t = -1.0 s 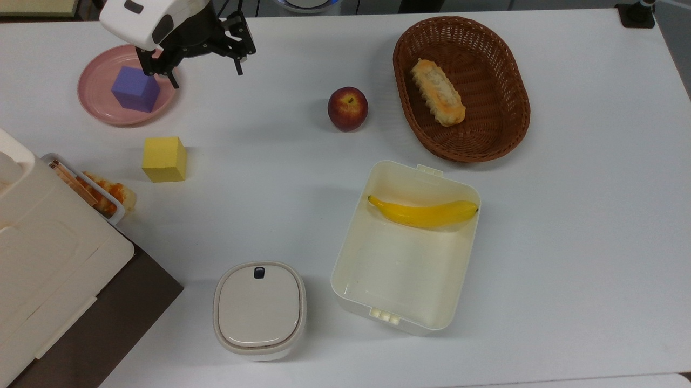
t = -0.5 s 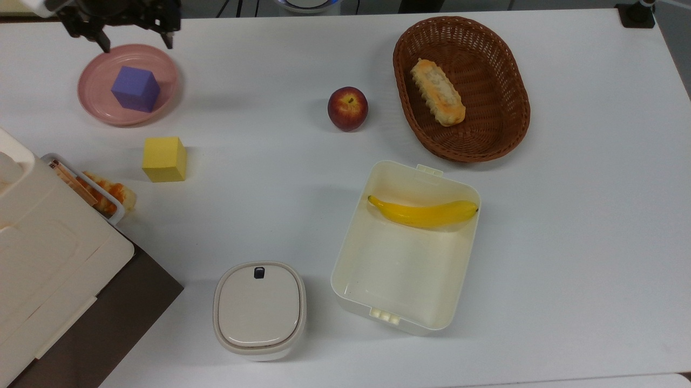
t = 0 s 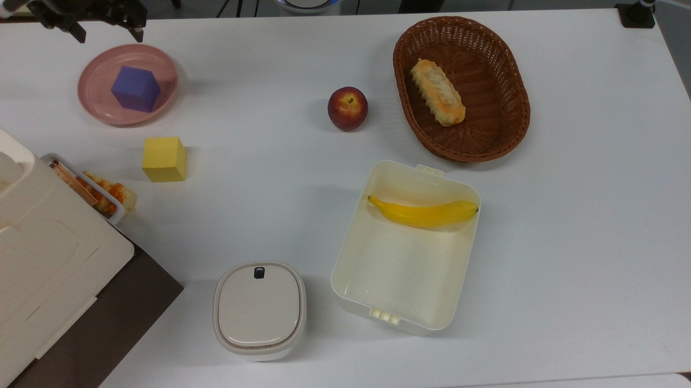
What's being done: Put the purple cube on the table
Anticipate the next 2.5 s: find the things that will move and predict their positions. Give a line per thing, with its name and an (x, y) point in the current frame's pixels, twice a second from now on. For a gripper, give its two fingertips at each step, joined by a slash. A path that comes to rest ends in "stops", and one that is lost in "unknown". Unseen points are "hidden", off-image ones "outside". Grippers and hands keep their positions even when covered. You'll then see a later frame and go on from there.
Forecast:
purple cube: (135, 89) (135, 89) (135, 89) (137, 89) (134, 81) (205, 116)
gripper: (86, 39)/(139, 40) (101, 70)/(146, 72) (105, 86)/(149, 87) (118, 90)/(151, 90) (116, 79)/(145, 79) (176, 96)/(215, 95)

